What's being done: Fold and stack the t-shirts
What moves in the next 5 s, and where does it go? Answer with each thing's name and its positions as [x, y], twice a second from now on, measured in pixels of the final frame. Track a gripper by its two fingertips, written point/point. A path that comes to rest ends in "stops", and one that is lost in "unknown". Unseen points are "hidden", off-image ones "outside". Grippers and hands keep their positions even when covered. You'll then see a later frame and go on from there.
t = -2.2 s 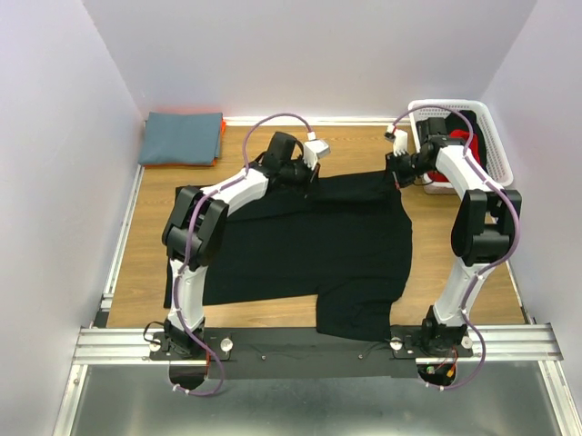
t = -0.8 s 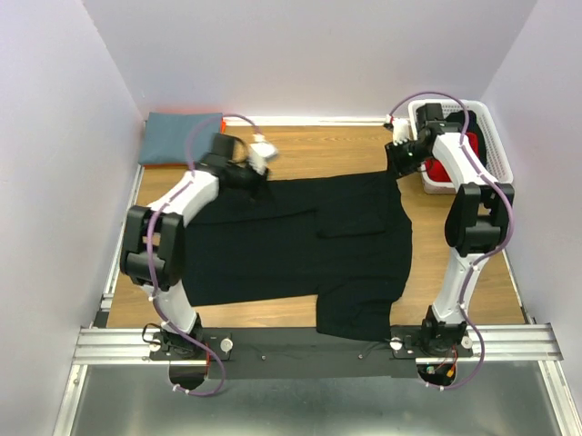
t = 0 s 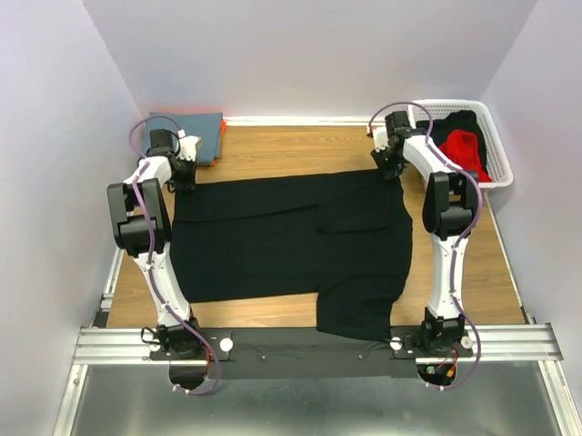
robot's left gripper: [191, 189]/[194, 189] [183, 179]/[187, 179] [176, 156]/[189, 160] [190, 223]/[199, 232] [183, 263]/[189, 275] [224, 205]/[232, 218] [315, 186]/[323, 196] [324, 199]/[331, 208] [332, 222]/[335, 227] stops
robot's right gripper: [385, 182]/[390, 180] [379, 166]/[387, 162] [374, 160]/[389, 151] [378, 226]/[386, 218] [383, 276]/[388, 265] [370, 190]/[379, 183] [366, 188]/[377, 184] [362, 195]/[372, 193] [363, 201]/[373, 199] [363, 191]/[373, 189] [363, 193]/[373, 192]

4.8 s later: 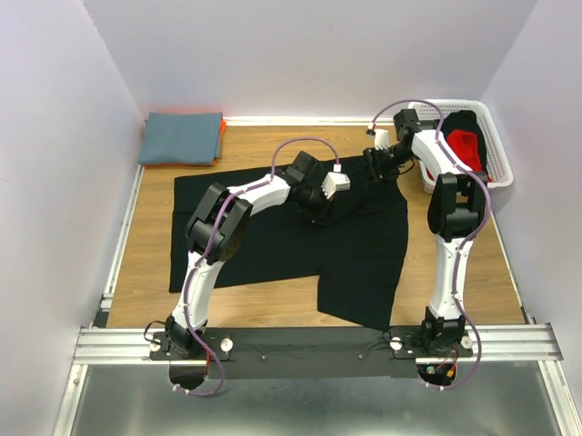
robot's left gripper: [330, 223]/[332, 225] [330, 223]/[332, 225] [327, 222]/[329, 225] [323, 225]/[325, 229] [276, 222]/[280, 231] [190, 236]/[198, 242] [182, 191]/[191, 195] [194, 186]/[202, 189] [187, 178]/[200, 187] [179, 244]/[188, 257] [176, 261]/[184, 276]
robot's right gripper: [362, 189]/[373, 187] [368, 199]/[369, 199] [376, 202]/[376, 202] [378, 220]/[380, 220] [380, 219]/[386, 216] [379, 218]/[385, 215] [364, 171]/[372, 168] [370, 176]/[379, 173] [374, 181]/[393, 171] [380, 271]/[387, 256] [391, 282]/[398, 267]

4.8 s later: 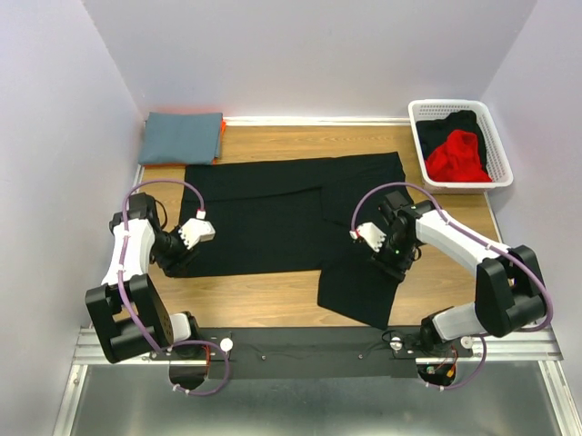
black t-shirt: [302, 225] [302, 225] [302, 225] [302, 225] [302, 224] [301, 226] [300, 212] [299, 206] stops
robot's left gripper: [177, 262]/[185, 276] [175, 266]/[183, 281] [177, 265]/[183, 279] [180, 270]/[184, 280] [181, 271]/[181, 271] [175, 267]/[175, 267] [173, 241]/[173, 241] [176, 213]/[176, 213] [183, 210]/[183, 210] [184, 203]/[184, 203] [185, 202]/[185, 202]
robot's right gripper: [392, 285]/[398, 270] [392, 285]/[397, 273] [394, 278]/[394, 278] [393, 276]/[393, 276] [392, 269]/[392, 269] [402, 265]/[402, 265] [402, 227]/[402, 227] [401, 197]/[401, 197] [396, 195]/[396, 195] [395, 191]/[395, 191] [393, 187]/[393, 187]

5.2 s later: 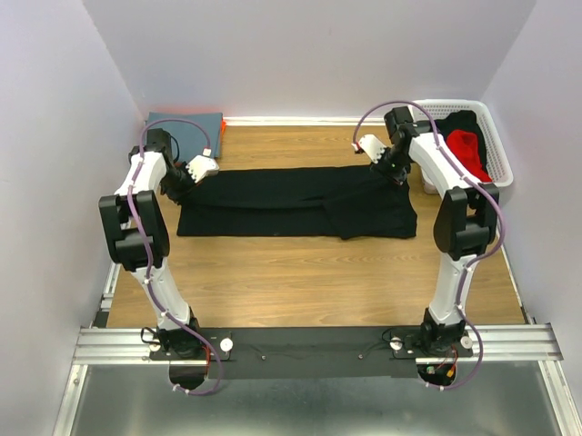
black t-shirt: [298, 202] [298, 202] [298, 202] [298, 202] [297, 206] [295, 212] stops
robot's left gripper: [185, 202]/[185, 202] [181, 191]/[190, 202] [178, 215]/[189, 224] [181, 228]/[189, 232] [181, 232]/[181, 232] [173, 203]/[186, 217] [313, 220]/[312, 240] [342, 232]/[339, 251] [348, 243]/[344, 262] stops
robot's right gripper: [393, 185]/[393, 185] [388, 185]/[396, 174] [411, 211]/[422, 206] [406, 223]/[414, 220] [410, 232]/[411, 232] [410, 221]/[421, 217] [398, 228]/[407, 227] [394, 241]/[403, 241] [395, 241]/[401, 241] stops

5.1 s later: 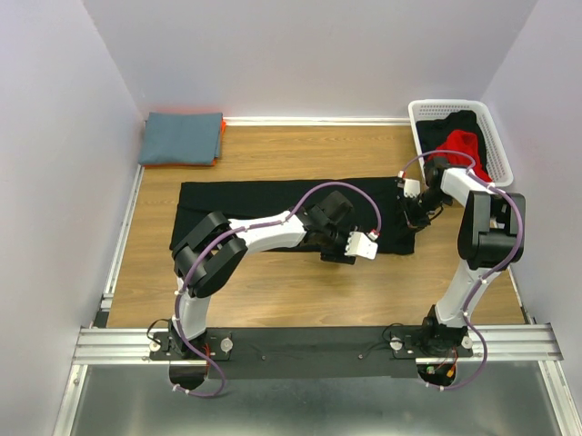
robot's left gripper: [348, 243]/[344, 262] [347, 243]/[343, 257] [344, 249]/[344, 249] [343, 220]/[343, 220] [331, 182]/[331, 182] [328, 180]/[328, 180] [323, 179]/[323, 179] [311, 174]/[314, 182] [324, 154]/[328, 165] [323, 177]/[326, 189] [326, 176]/[328, 189]
robot's right gripper: [396, 238]/[398, 238] [396, 238]/[396, 238] [396, 234]/[396, 234] [394, 211]/[394, 211] [386, 190]/[386, 190] [384, 182]/[384, 182] [377, 175]/[377, 175] [372, 173]/[372, 173] [369, 178]/[369, 178] stops

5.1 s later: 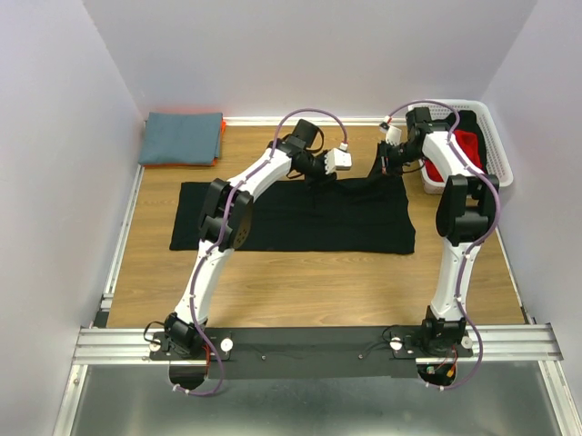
black t-shirt: [295, 215] [295, 215] [295, 215] [295, 215] [295, 215] [295, 215] [295, 215] [297, 209] [299, 192] [307, 194] [314, 198]
robot's left gripper: [326, 178]/[328, 190] [329, 181]/[330, 191] [331, 182]/[332, 192] [330, 190]/[330, 190] [325, 186]/[325, 186] [317, 208]/[317, 216] [275, 193]/[278, 200] [224, 204]/[227, 207] [221, 206]/[224, 210] [235, 223]/[236, 227] [301, 272]/[300, 274]
robot's right gripper: [366, 182]/[366, 182] [366, 183]/[366, 183] [366, 182]/[366, 182] [365, 183]/[365, 183] [368, 192]/[368, 192] [371, 221]/[377, 221] [378, 208]/[382, 207] [377, 200]/[380, 199] [368, 157]/[376, 152] [376, 140]/[392, 131] [393, 165]/[411, 160]

